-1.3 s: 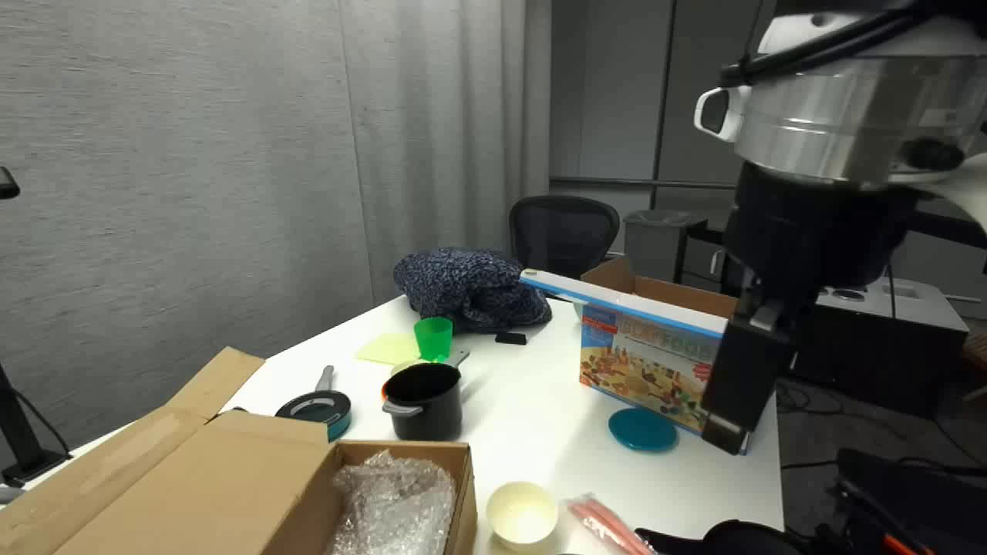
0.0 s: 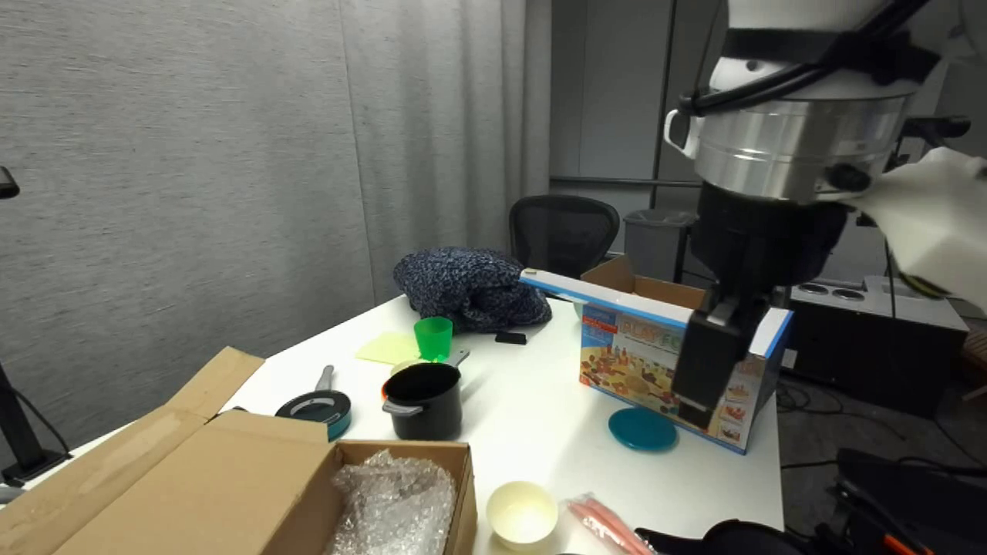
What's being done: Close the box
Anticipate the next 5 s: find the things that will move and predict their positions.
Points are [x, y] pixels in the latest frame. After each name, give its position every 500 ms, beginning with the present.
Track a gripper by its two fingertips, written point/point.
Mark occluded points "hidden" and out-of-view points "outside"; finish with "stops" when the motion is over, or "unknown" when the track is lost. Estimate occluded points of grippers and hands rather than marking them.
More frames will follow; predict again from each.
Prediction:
blue play food set box: [669, 348] [671, 347] [674, 342] [674, 342] [674, 342] [674, 342] [674, 342] [674, 342] [676, 338] [691, 326] [706, 315]
gripper: [727, 348]/[693, 413] [670, 312]/[631, 360] [648, 311]/[620, 342] [642, 288]/[597, 336] [639, 301]/[591, 345] [613, 299]/[554, 330] [615, 322]/[561, 359] [630, 340]/[596, 373] [648, 327]/[641, 333] [695, 284]/[695, 285] [746, 274]/[746, 274]

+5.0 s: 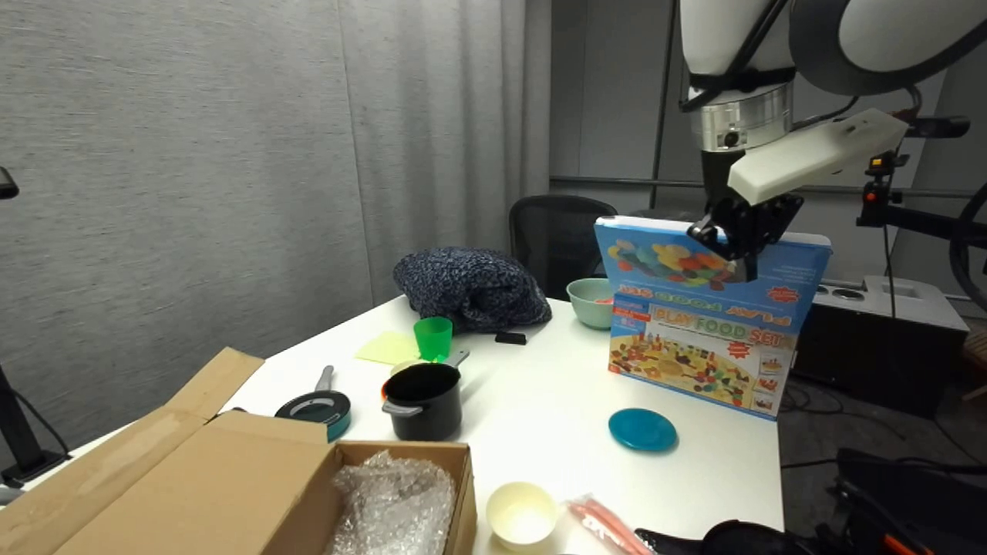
blue play food set box: [706, 315] [705, 316] [704, 308] [705, 299] [707, 293] [708, 291] [702, 292] [696, 293] [698, 293] [700, 297] [702, 311]
gripper: [746, 274]/[746, 274] [741, 259]/[741, 259] [731, 252]/[731, 252] [726, 216]/[726, 217] [778, 228]/[778, 228] [842, 243]/[841, 243] [811, 236]/[810, 236] [777, 196]/[777, 196] [813, 195]/[813, 195] [837, 210]/[837, 210] [769, 193]/[768, 193]

